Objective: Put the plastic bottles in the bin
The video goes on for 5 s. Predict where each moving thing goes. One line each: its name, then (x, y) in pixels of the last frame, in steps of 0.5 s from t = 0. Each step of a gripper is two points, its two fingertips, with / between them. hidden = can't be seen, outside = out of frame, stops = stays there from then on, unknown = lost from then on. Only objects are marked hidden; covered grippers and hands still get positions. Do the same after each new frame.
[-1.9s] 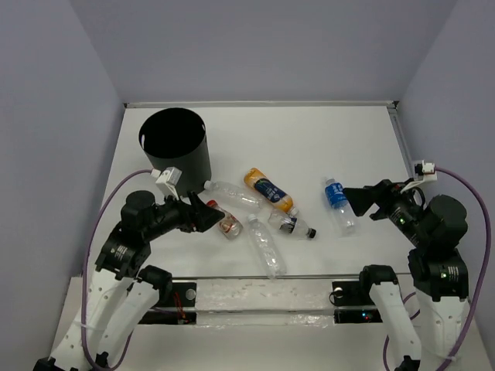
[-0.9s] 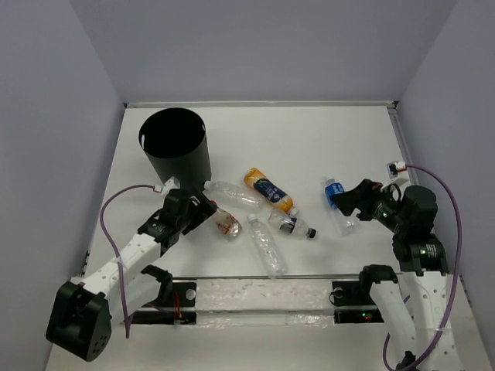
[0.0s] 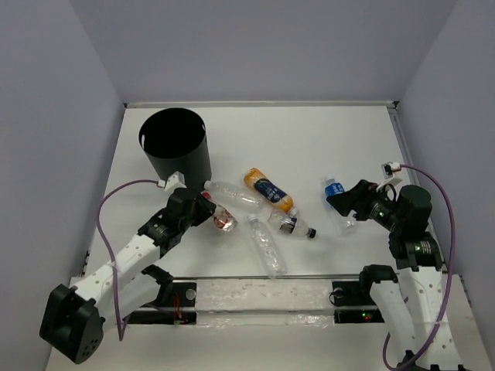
clear plastic bottle: (267, 247) (267, 247) (267, 247) (267, 247) (266, 247) (253, 241) (199, 119) (168, 104) (172, 134) hidden hidden
robot's left gripper: (206, 209)/(213, 205) (161, 117)/(171, 111) (147, 106)/(156, 101) (142, 120)/(165, 108) (156, 118)/(183, 107) (160, 172)/(183, 164) (182, 205)/(199, 195) (204, 219)/(216, 206) (208, 211)/(217, 195) (217, 206)/(228, 189) (219, 193)/(232, 176)
robot's right gripper: (327, 197)/(340, 199) (299, 200)/(314, 199) (261, 207)/(278, 197) (249, 226)/(268, 215) (251, 238)/(268, 229) (245, 234)/(255, 228) (186, 93)/(200, 87) (155, 91)/(167, 84) (172, 132)/(191, 118) (265, 179)/(282, 170) (285, 211)/(302, 204)

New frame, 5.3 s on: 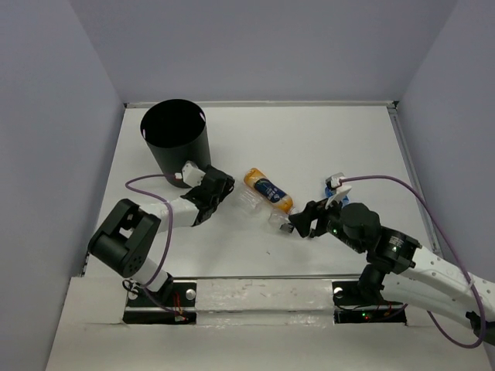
clear plastic bottle: (235, 194) (237, 196) (238, 198) (196, 133) (167, 112) (153, 105) hidden (183, 128) stops
blue-label water bottle: (340, 206) (340, 206) (340, 206) (335, 209) (329, 187) (311, 158) (247, 128) (197, 107) (171, 118) (167, 146) (171, 151)
robot's left gripper: (221, 190)/(230, 177) (221, 191)/(229, 181) (219, 192)/(230, 184) (173, 122)/(186, 112) (146, 106)/(160, 96) (140, 99)/(153, 90) (133, 107)/(161, 90) (141, 150)/(166, 137) (145, 153)/(168, 142) (151, 153)/(174, 143) (219, 173)/(240, 163)
robot's right gripper: (290, 214)/(307, 207) (298, 208)/(322, 205) (318, 178)/(343, 181) (320, 195)/(342, 197) (322, 184)/(341, 185) (294, 143)/(313, 141) (229, 108)/(246, 101) (173, 77)/(190, 68) (146, 119)/(160, 109) (148, 118)/(169, 102) (263, 173)/(279, 166)

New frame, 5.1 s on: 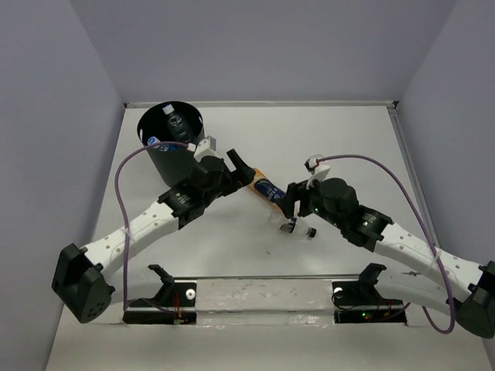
orange bottle with navy label: (270, 191) (272, 190) (271, 189) (266, 185) (232, 151) (187, 121) (163, 119) (164, 127) (170, 132) (171, 133) (169, 137)
small black-capped bottle: (291, 224) (291, 224) (289, 225) (284, 228) (282, 232) (280, 236) (275, 229) (260, 203) (230, 142) (194, 102) (179, 109)
robot's left gripper: (231, 181)/(253, 170) (247, 181)/(266, 168) (248, 179)/(266, 167) (247, 173)/(261, 165) (234, 135)/(251, 127) (146, 95)/(164, 82) (110, 92)/(129, 77) (143, 123)/(162, 115) (141, 108)/(169, 93) (140, 125)/(166, 112) (134, 144)/(159, 132)
robot's right gripper: (277, 201)/(295, 193) (286, 226)/(308, 219) (281, 226)/(304, 218) (274, 229)/(295, 218) (272, 235)/(291, 224) (269, 240)/(284, 231) (265, 230)/(276, 224) (260, 219)/(271, 213) (224, 139)/(236, 133) (186, 102)/(199, 95) (172, 116)/(184, 107)

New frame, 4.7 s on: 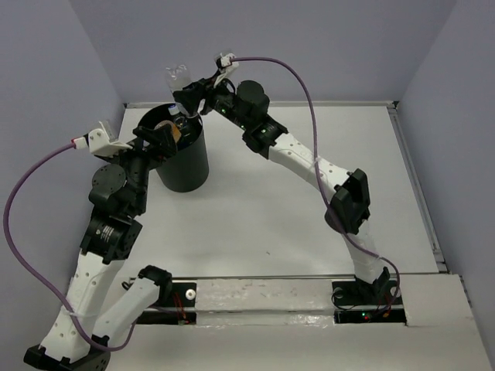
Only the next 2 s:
small black-capped bottle: (183, 91) (178, 118) (186, 127) stops
robot's left gripper: (141, 136)/(167, 124) (131, 144)/(155, 132) (128, 145)/(151, 132) (136, 144)/(159, 136) (173, 178)/(192, 177)
robot's right gripper: (175, 91)/(188, 83) (171, 122)/(183, 113) (165, 128)/(184, 112) (217, 147)/(237, 128) (311, 208)/(327, 193)

